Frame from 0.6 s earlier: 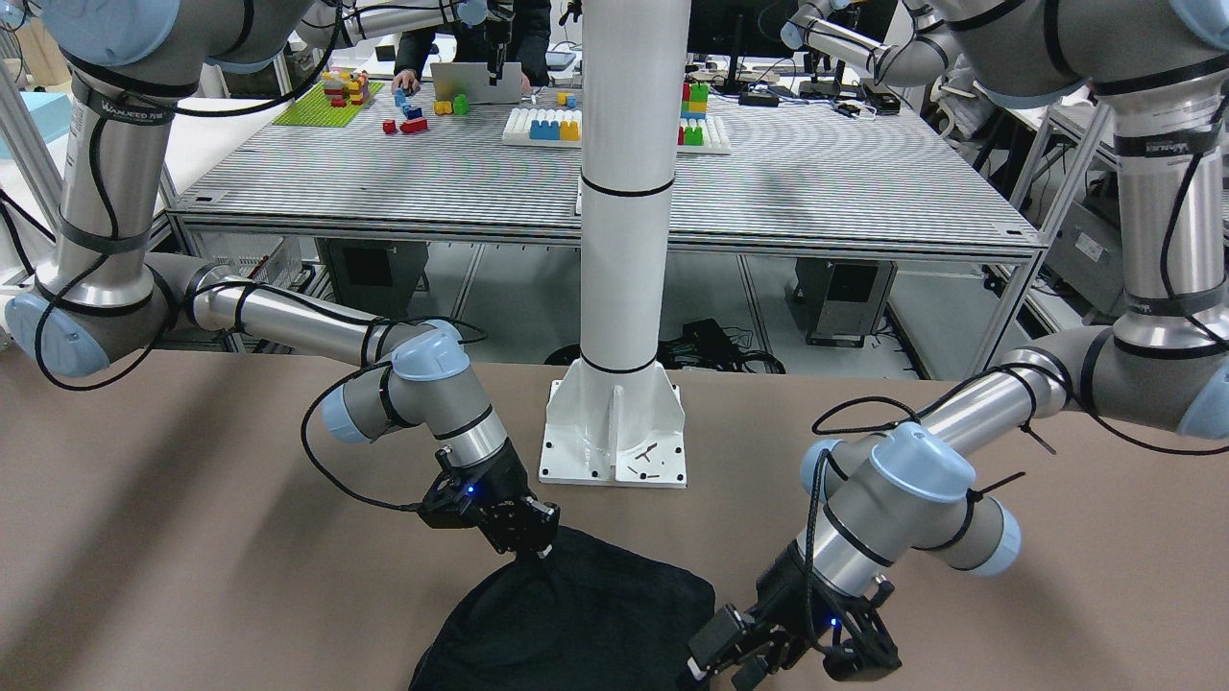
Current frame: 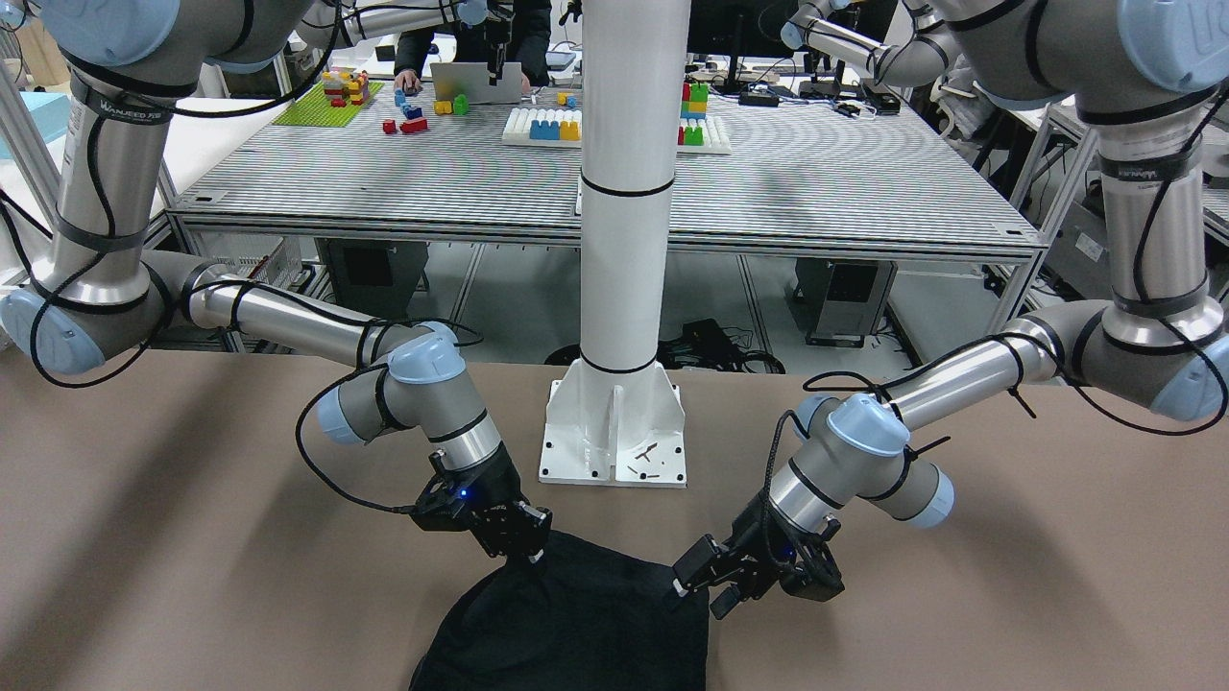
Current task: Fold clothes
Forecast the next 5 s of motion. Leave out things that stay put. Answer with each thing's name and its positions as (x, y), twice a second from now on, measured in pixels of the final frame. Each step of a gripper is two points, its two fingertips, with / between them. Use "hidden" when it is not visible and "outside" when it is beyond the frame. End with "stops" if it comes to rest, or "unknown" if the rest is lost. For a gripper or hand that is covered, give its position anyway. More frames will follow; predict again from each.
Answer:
black garment: (568, 624) (568, 624) (568, 625) (568, 626) (567, 626) (563, 624) (559, 621) (556, 600) (550, 588) (532, 628) (521, 660)
left gripper: (532, 562)/(541, 557) (530, 564)/(540, 558) (528, 565)/(538, 559) (526, 566)/(536, 560) (524, 568)/(534, 562) (521, 561)/(531, 556) (519, 553)/(528, 547) (521, 508)/(530, 502) (518, 482)/(528, 476) (489, 564)/(500, 557) (467, 626)/(478, 618)
right gripper: (676, 589)/(716, 614) (671, 585)/(712, 607) (666, 581)/(708, 599) (661, 576)/(703, 592) (670, 579)/(679, 586) (668, 570)/(676, 576) (666, 558)/(674, 563) (658, 500)/(666, 506) (652, 469)/(660, 475) (659, 590)/(668, 597) (664, 681)/(674, 689)

